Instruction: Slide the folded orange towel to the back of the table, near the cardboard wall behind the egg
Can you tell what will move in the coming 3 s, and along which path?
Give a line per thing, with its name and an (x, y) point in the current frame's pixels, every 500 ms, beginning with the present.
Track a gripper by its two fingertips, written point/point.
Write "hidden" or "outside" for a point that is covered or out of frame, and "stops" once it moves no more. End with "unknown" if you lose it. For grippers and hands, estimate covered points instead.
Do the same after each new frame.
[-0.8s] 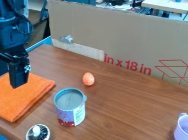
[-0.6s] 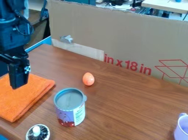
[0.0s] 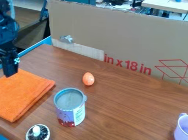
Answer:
folded orange towel: (16, 93) (16, 93) (16, 93) (22, 85) (36, 69) (48, 62) (55, 64)
black robot gripper: (0, 70)/(9, 76) (0, 81)/(7, 87) (0, 91)/(8, 99) (5, 88)/(17, 95) (20, 73)/(34, 76) (35, 62)/(48, 65) (41, 60)/(55, 63)

